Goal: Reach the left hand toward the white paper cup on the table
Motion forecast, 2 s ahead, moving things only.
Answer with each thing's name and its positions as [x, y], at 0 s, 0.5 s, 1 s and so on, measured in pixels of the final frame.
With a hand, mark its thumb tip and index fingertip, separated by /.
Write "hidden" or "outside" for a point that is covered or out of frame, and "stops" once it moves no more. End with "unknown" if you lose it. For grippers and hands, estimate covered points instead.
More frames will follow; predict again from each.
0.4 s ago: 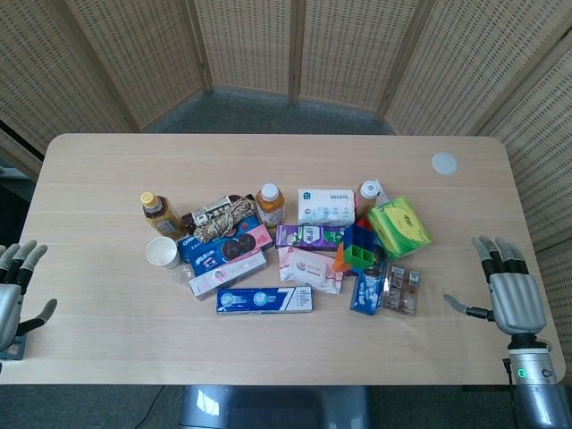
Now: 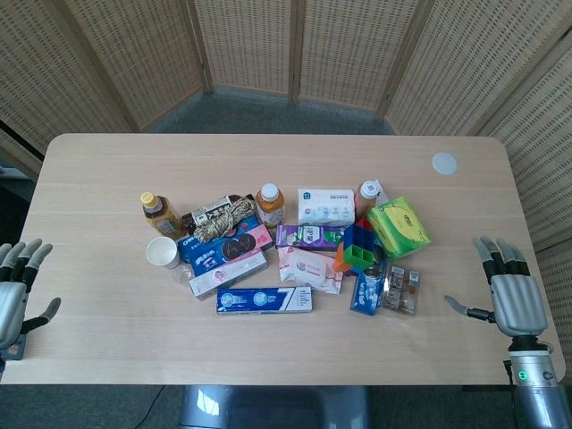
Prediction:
left robot hand: [59, 299]/[51, 246] [76, 292]/[76, 241] [118, 282]/[127, 240] [147, 278]/[151, 249] [152, 275]/[151, 254]
right robot hand: [446, 297]/[476, 240] [443, 296]/[473, 239] [452, 297]/[484, 240] [459, 298]/[493, 242] [460, 298]/[494, 242]

